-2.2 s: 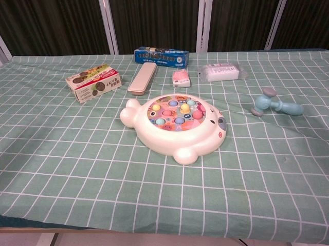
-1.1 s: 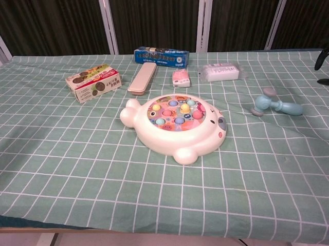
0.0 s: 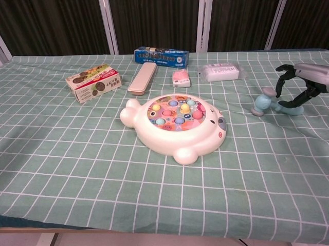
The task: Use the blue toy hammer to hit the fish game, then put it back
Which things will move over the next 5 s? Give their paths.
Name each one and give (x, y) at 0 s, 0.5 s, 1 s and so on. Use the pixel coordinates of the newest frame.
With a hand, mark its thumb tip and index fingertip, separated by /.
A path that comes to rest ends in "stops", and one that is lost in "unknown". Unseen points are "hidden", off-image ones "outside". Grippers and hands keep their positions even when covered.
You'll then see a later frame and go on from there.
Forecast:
blue toy hammer: (276, 105) (276, 105) (276, 105) (277, 105) (277, 105) (277, 105) (278, 105) (274, 97) (254, 75) (225, 71) (207, 88)
five-fingered robot hand: (279, 103)/(278, 97) (274, 105)/(274, 99) (273, 107)/(273, 100) (273, 107)/(275, 101) (273, 107)/(275, 100) (272, 107)/(275, 100) (271, 108)/(275, 100) (267, 101)/(270, 92) (247, 79)/(251, 70) (218, 76)/(221, 66) (200, 94)/(199, 84)

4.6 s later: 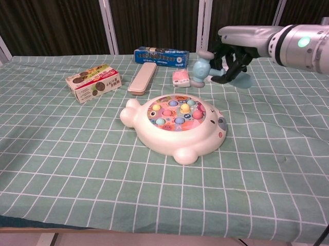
blue toy hammer: (219, 72) (205, 92) (206, 94) (212, 94) (220, 98) (242, 88) (288, 86) (307, 100) (309, 108) stops
five-fingered robot hand: (211, 78)/(214, 68) (197, 98)/(195, 88) (197, 100)/(196, 89) (203, 101)/(202, 89) (212, 105)/(209, 93) (233, 95)/(233, 83) (280, 92)/(282, 80) (299, 106)/(301, 94) (300, 113)/(303, 99) (307, 117)/(308, 104) (309, 116)/(308, 104)

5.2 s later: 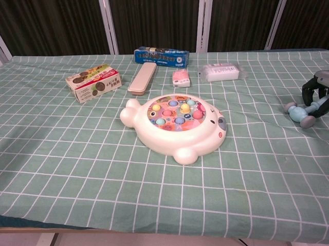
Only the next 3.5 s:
blue toy hammer: (309, 111) (302, 103) (299, 94) stops
five-fingered robot hand: (309, 115)/(307, 104) (302, 108)/(301, 98) (297, 104)/(298, 92) (298, 101)/(300, 89) (300, 99)/(300, 86) (298, 95)/(299, 83) (303, 96)/(303, 82) (308, 95)/(307, 78)

